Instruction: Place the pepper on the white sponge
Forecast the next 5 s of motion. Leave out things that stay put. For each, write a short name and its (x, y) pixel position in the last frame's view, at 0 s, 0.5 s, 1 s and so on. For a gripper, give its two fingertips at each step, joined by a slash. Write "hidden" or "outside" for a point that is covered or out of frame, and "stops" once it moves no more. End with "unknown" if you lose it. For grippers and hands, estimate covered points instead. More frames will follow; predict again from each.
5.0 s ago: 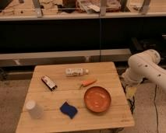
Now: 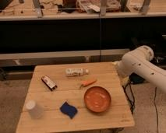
robot's right gripper: (121, 83)/(111, 65) (119, 81)/(108, 65) (115, 80)/(105, 64) (113, 79)/(102, 63) (110, 79)/(100, 63) (107, 78)/(97, 63) (104, 79)/(94, 64) (103, 79)/(92, 65) (100, 79)/(90, 65) (97, 80)/(87, 67) (96, 81)/(86, 68)

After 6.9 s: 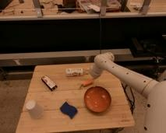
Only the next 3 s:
robot's right gripper: (93, 85)/(84, 72) (92, 86)/(84, 73) (92, 84)/(84, 71) (91, 83)/(83, 69) (89, 82)/(81, 69) (88, 84)/(80, 71) (89, 85)/(80, 73)

